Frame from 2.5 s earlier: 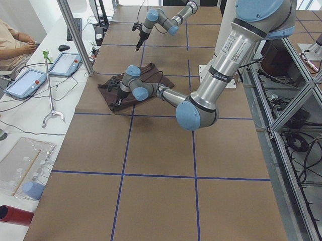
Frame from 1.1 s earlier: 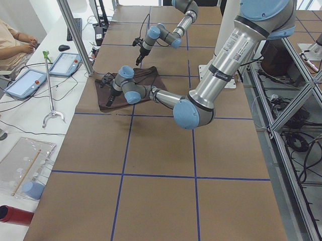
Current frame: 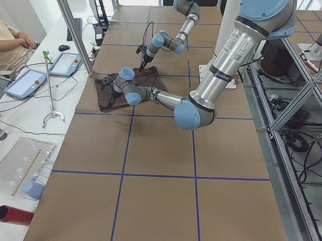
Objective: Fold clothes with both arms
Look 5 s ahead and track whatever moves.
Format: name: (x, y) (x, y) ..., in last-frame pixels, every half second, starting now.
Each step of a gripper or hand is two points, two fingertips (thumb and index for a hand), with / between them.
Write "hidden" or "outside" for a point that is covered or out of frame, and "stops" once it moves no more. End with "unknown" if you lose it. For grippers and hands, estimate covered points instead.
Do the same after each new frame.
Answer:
dark brown shirt: (130, 88) (130, 88) (130, 88) (133, 86) (138, 82) (148, 76) (152, 73) stops
person's right hand: (26, 40)/(30, 46) outside outside outside (16, 72)/(16, 78) stops
robot's right gripper: (140, 71)/(142, 68) (140, 72)/(142, 69) (141, 71)/(142, 69) (142, 68)/(142, 68) (152, 63)/(152, 62) (167, 59)/(167, 58) (169, 58)/(169, 57) (173, 60)/(172, 54) (176, 63)/(174, 59) (179, 65)/(178, 62) (179, 64)/(179, 64)

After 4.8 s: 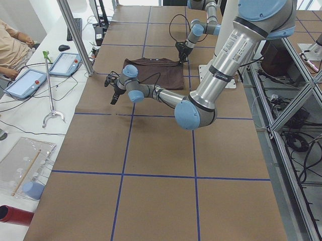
person's right hand: (17, 72)/(16, 78) (17, 72)/(16, 78) (17, 72)/(16, 78) (17, 72)/(16, 78) (17, 72)/(16, 78) (17, 72)/(16, 78) (17, 72)/(16, 78) (17, 72)/(16, 78) (17, 72)/(16, 78) (17, 72)/(16, 78) (23, 58)/(25, 62)
robot's left gripper: (112, 104)/(116, 94) (113, 104)/(117, 95) (114, 105)/(118, 95) (114, 105)/(118, 95) (114, 105)/(118, 95) (114, 105)/(118, 95) (115, 104)/(118, 95) (115, 104)/(119, 94) (115, 103)/(119, 94) (123, 94)/(126, 84) (150, 86)/(151, 75)
robot's right gripper: (180, 65)/(178, 63) (179, 65)/(179, 64) (178, 63)/(178, 63) (178, 63)/(178, 63) (179, 65)/(178, 62) (179, 65)/(178, 63) (178, 63)/(178, 63) (179, 61)/(179, 60) (179, 61)/(179, 58) (173, 52)/(173, 47) (165, 45)/(166, 42)

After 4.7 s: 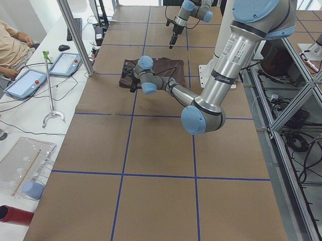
person's right hand: (17, 72)/(16, 78) (26, 51)/(29, 55) (30, 44)/(34, 47) (30, 46)/(33, 49) (30, 47)/(33, 49) (30, 46)/(33, 48) (30, 45)/(34, 47) (29, 44)/(34, 46) (29, 43)/(33, 45) stops
robot's left gripper: (131, 91)/(133, 80) (158, 85)/(157, 74) (172, 86)/(169, 78) (177, 89)/(175, 81) (180, 89)/(178, 82) (182, 88)/(180, 81) (185, 88)/(182, 81) (184, 85)/(183, 83) stops
robot's right gripper: (170, 49)/(170, 45) (163, 44)/(166, 42) (162, 45)/(165, 43) (161, 46)/(164, 44) (161, 46)/(164, 44) (161, 46)/(164, 44) (161, 46)/(164, 44) (161, 46)/(164, 44) (161, 48)/(165, 45) (165, 52)/(169, 50) (170, 59)/(175, 55)

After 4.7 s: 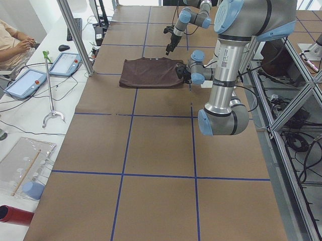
dark brown shirt: (152, 73) (152, 73) (152, 73) (152, 73) (152, 73) (152, 73) (152, 73) (156, 73) (159, 73) (162, 74) (165, 76)
robot's left gripper: (184, 82)/(184, 82) (184, 82)/(184, 82) (184, 81)/(184, 81) (184, 81)/(184, 81) (184, 81)/(184, 81) (184, 81)/(184, 81) (184, 81)/(184, 81) (184, 80)/(184, 80) (186, 71)/(186, 70) (194, 60)/(194, 60) (187, 66)/(187, 66)
robot's right gripper: (167, 55)/(171, 51) (172, 61)/(176, 56) (175, 64)/(178, 59) (176, 65)/(180, 61) (177, 66)/(180, 61) (177, 66)/(180, 62) (177, 65)/(178, 64) (177, 64)/(177, 64) (178, 59)/(178, 58) (189, 47)/(189, 47) (184, 54)/(184, 54)

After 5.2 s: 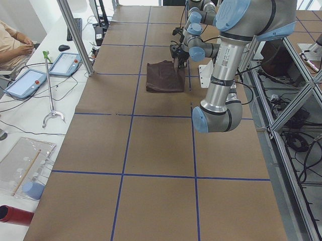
robot's left gripper: (180, 68)/(180, 68) (164, 75)/(164, 75) (155, 80)/(155, 80) (152, 83)/(152, 83) (152, 84)/(152, 82) (149, 85)/(150, 76) stops
robot's right gripper: (178, 56)/(178, 56) (165, 60)/(166, 60) (158, 65)/(158, 65) (156, 65)/(157, 64) (156, 65)/(157, 63) (158, 66)/(160, 61) (163, 71)/(163, 63) (162, 71)/(161, 64) (156, 68)/(156, 60) (145, 63)/(145, 55) (137, 61)/(138, 53)

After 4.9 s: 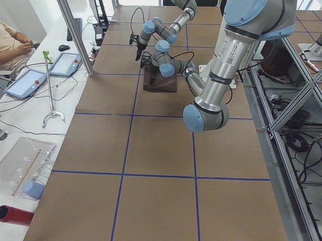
robot's left gripper: (150, 83)/(151, 73) (151, 86)/(152, 76) (155, 89)/(156, 80) (156, 91)/(157, 82) (154, 91)/(155, 83) (142, 92)/(142, 84) (132, 91)/(134, 83) (132, 88)/(134, 79) stops
robot's right gripper: (137, 61)/(138, 53) (141, 60)/(142, 53) (143, 59)/(143, 52) (143, 59)/(144, 52) (143, 59)/(144, 52) (143, 59)/(144, 52) (145, 60)/(146, 54) (153, 67)/(154, 59) (154, 68)/(155, 60) (147, 64)/(147, 56) (139, 59)/(141, 51)

